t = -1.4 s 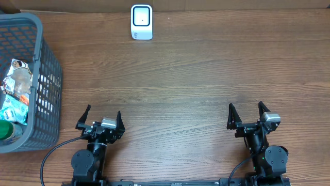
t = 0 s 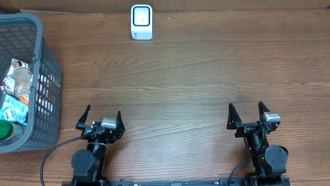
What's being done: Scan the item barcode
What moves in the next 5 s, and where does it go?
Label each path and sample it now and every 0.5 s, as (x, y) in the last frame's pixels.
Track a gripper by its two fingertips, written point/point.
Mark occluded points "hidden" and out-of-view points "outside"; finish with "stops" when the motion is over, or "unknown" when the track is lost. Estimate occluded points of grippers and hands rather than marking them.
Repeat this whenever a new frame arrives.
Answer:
robot's left gripper: (90, 106)/(118, 112) (90, 106)/(118, 112) (90, 106)/(118, 112) (90, 106)/(118, 112) (88, 106)/(118, 110) (84, 84)/(116, 91) (92, 82)/(122, 85) (90, 68)/(119, 65) (6, 82)/(34, 58) outside outside

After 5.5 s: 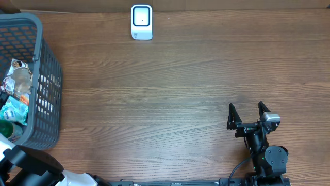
jar with green lid: (9, 131) (9, 131) (9, 131) (9, 131) (9, 131) (10, 125) (3, 64) (63, 61) (140, 76) (169, 89) (172, 91)
robot's left gripper: outside/(2, 105) outside/(7, 113) outside/(9, 115) outside/(8, 118) (0, 139)/(12, 124) (4, 135)/(15, 120) outside (60, 48)/(82, 42) (137, 72)/(154, 71) (163, 88)/(177, 90) (164, 89)/(181, 91)

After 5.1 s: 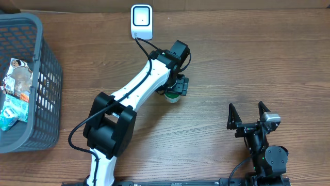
robot's left gripper: (163, 89)/(182, 92) (156, 70)/(182, 73) (48, 44)/(82, 29) outside outside/(4, 102) outside/(5, 107) (5, 121)/(15, 112) (13, 120)/(14, 119) outside (111, 68)/(112, 68) (148, 91)/(149, 91)

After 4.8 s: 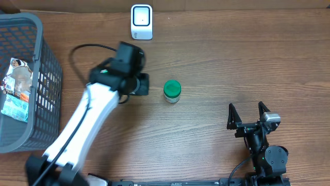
flat teal pouch: (15, 108) (15, 108) (15, 108) (15, 108) (15, 108) (16, 105) (16, 103) (8, 98) (18, 59) (57, 54) (105, 86)
small orange and white packet: (23, 96) (23, 96) (23, 96) (23, 96) (23, 96) (23, 95) (23, 93) (16, 87) (33, 58) (76, 60) (122, 90)
robot's left gripper: (142, 86)/(142, 86) (143, 95)/(154, 96) (107, 57)/(124, 53) outside (1, 105)/(13, 89) (19, 113)/(30, 99) (26, 109)/(26, 108) (8, 96)/(8, 95) (3, 59)/(4, 58) (103, 69)/(104, 68) (124, 99)/(127, 99)

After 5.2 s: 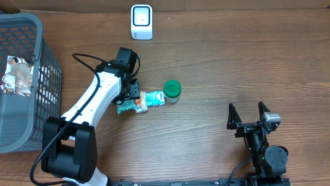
brown and beige snack bag: (20, 76) (20, 76) (20, 76) (20, 76) (20, 76) (19, 74) (18, 71) (27, 64) (77, 58) (106, 93) (107, 105)
robot's left gripper: (120, 97)/(134, 95) (103, 59)/(124, 55) outside/(20, 38) outside/(16, 58) (23, 78)/(40, 62) (34, 83)/(43, 75) (40, 87)/(40, 87) outside (93, 54)/(93, 54) (110, 88)/(110, 88) (107, 102)/(113, 102)

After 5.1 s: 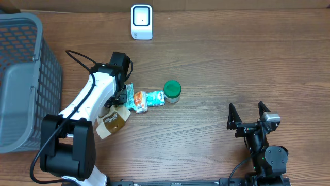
robot's left gripper: (105, 102)/(115, 101) (105, 73)/(121, 71) (78, 66)/(99, 63) (53, 69)/(80, 59) stops
robot's right gripper: (232, 105)/(258, 102) (232, 105)/(258, 102) (232, 105)/(258, 102) (232, 105)/(258, 102) (232, 105)/(258, 102) (231, 105)/(257, 102) (228, 102)/(254, 96) (229, 74)/(257, 70) (207, 58)/(231, 57) (180, 63)/(203, 56) (163, 78)/(182, 65)

